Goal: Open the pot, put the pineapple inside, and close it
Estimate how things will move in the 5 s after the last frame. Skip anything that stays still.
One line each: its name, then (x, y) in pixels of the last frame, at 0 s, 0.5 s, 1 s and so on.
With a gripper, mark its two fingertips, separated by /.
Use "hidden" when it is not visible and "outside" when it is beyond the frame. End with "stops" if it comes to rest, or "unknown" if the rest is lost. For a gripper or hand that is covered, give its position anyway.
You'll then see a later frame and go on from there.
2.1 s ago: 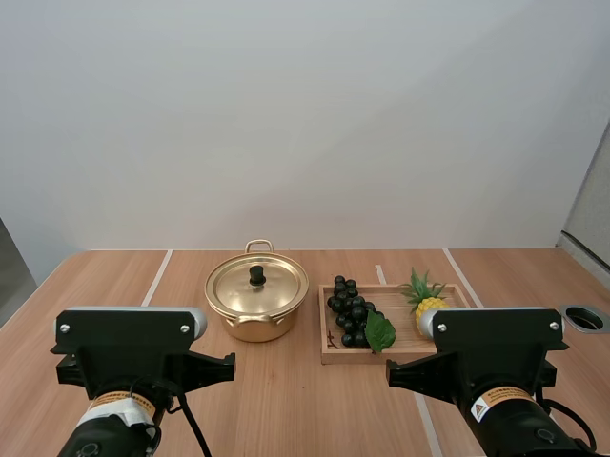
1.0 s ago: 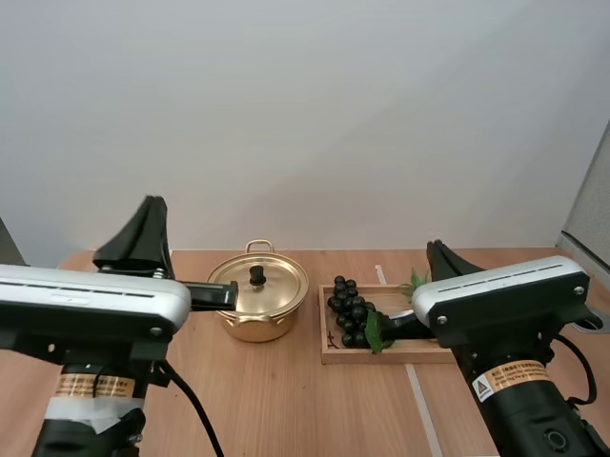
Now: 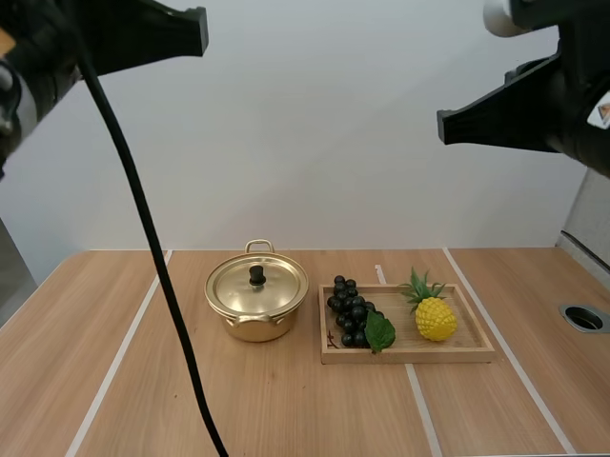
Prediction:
gold pot lid with black knob: (257, 284) (257, 284) (257, 284) (257, 284) (257, 284) (257, 284) (257, 284) (257, 284) (256, 282) (251, 257) (242, 174)
robot's left gripper: outside (181, 69)/(181, 69) (223, 129)/(223, 129) (255, 189)/(255, 189) (261, 251)/(261, 251) (252, 258)/(278, 267) (252, 267)/(277, 277) (250, 269)/(275, 280) (258, 275)/(270, 280) (256, 231)/(268, 237) (243, 130)/(258, 140)
robot's right gripper: (512, 81)/(512, 81) (479, 139)/(479, 139) (464, 178)/(464, 178) (455, 213)/(455, 213) (450, 245)/(450, 245) (448, 247)/(448, 247) (448, 246)/(448, 246) (447, 244)/(447, 244) (446, 244)/(446, 244) (445, 252)/(446, 251) (425, 287)/(465, 266)

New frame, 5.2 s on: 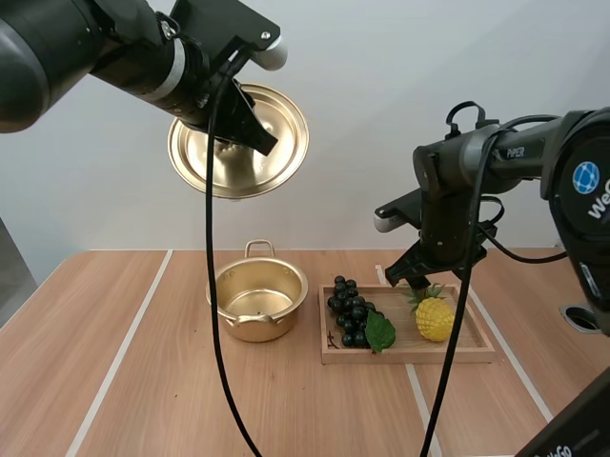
gold pot lid with black knob: (238, 141) (235, 129) (232, 120) hidden hidden hidden hidden hidden hidden hidden hidden
yellow toy pineapple: (432, 310) (432, 310) (432, 310) (431, 311) (430, 311) (430, 311) (432, 297) (427, 224) (376, 143) (304, 174) (265, 221)
robot's left gripper: (241, 119)/(256, 131) (244, 130)/(258, 142) (230, 83)/(247, 96) outside outside outside outside outside outside outside outside
robot's right gripper: (418, 296)/(457, 276) (414, 322)/(454, 305) (414, 338)/(454, 324) (409, 334)/(448, 321) (409, 331)/(447, 318) (409, 331)/(447, 317) (412, 329)/(445, 316) (411, 239)/(446, 226) (362, 147)/(398, 141) (280, 184)/(312, 173) (241, 242)/(269, 225)

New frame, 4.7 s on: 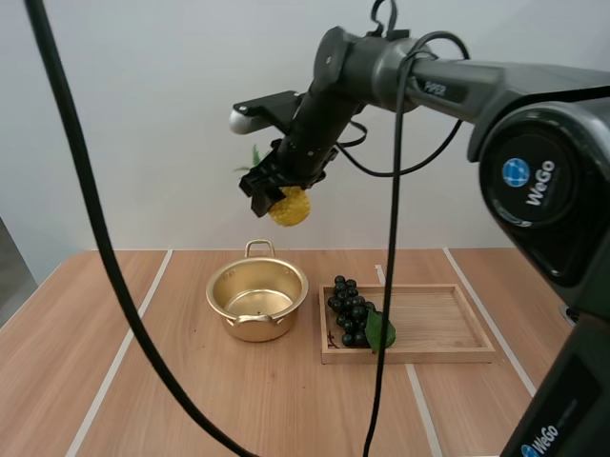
yellow toy pineapple: (280, 195) (255, 239) (255, 259) (255, 280) (263, 297) stops
robot's right gripper: (259, 210)/(290, 196) (235, 259)/(262, 242) (236, 292)/(261, 274) (237, 301)/(261, 283) (239, 299)/(265, 278) (239, 297)/(266, 276) (235, 250)/(263, 227) (270, 203)/(299, 175) (373, 145)/(414, 122) (439, 120)/(454, 114) (451, 121)/(452, 121)

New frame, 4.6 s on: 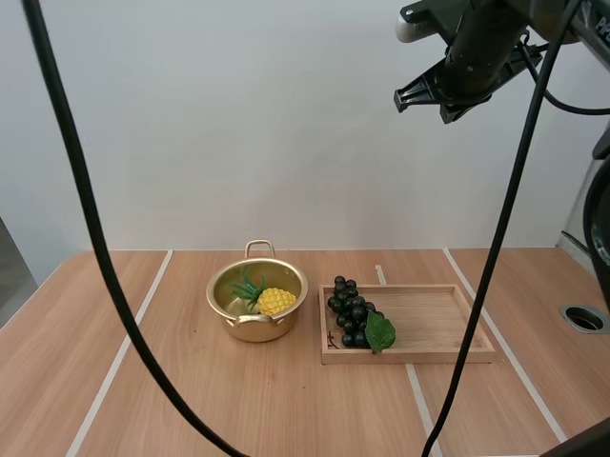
gold pot lid with black knob: hidden hidden hidden (240, 199) (246, 235) (250, 261) (252, 269) (254, 278) (255, 282) stops
robot's left gripper: outside outside (227, 72)/(245, 82) (243, 182)/(257, 190) (251, 221)/(264, 228) (252, 246)/(264, 252) (253, 256)/(265, 262) (255, 260)/(267, 266) (258, 270)/(269, 276) (247, 264)/(279, 280) (247, 245)/(272, 258)
robot's right gripper: (448, 115)/(451, 114) (451, 126)/(451, 126) (456, 187)/(457, 186) (459, 206)/(459, 206) (455, 217)/(455, 217) stops

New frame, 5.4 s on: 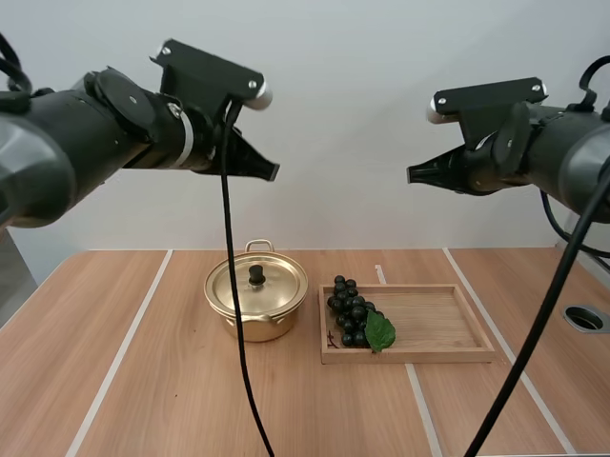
robot's left gripper: (242, 152)/(242, 152) (139, 70)/(139, 70) (63, 21)/(63, 21) (113, 210)/(113, 210) (142, 294)/(142, 294) (161, 313)/(161, 313) (145, 346)/(145, 346) (143, 344)/(143, 344) (156, 331)/(156, 331) (162, 328)/(162, 328) (200, 327)/(200, 327)
robot's right gripper: (461, 175)/(461, 175) (499, 71)/(499, 71) (481, 52)/(481, 52) (481, 174)/(481, 174) (468, 265)/(468, 265) (455, 303)/(455, 303) (421, 356)/(421, 356) (437, 344)/(437, 344) (438, 344)/(438, 344) (438, 344)/(438, 344) (452, 341)/(452, 341)

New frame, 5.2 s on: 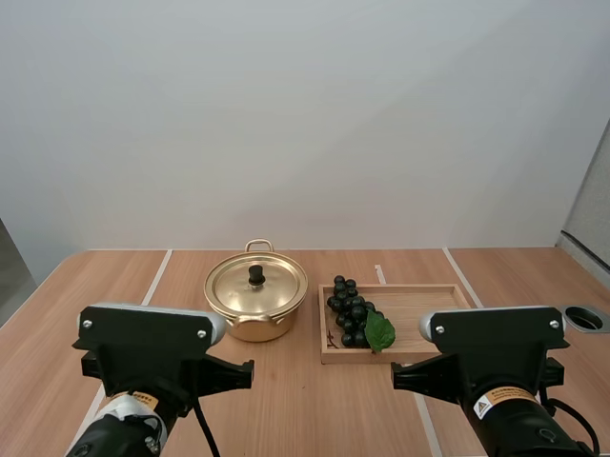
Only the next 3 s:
robot's left gripper: (196, 328)/(196, 328) (185, 329)/(185, 329) (177, 328)/(177, 328) (177, 328)/(177, 328) (177, 328)/(177, 328) (182, 329)/(182, 329) (184, 329)/(184, 329)
robot's right gripper: (453, 341)/(453, 341) (453, 341)/(453, 341) (450, 341)/(450, 341) (446, 340)/(446, 340) (439, 341)/(439, 341) stops

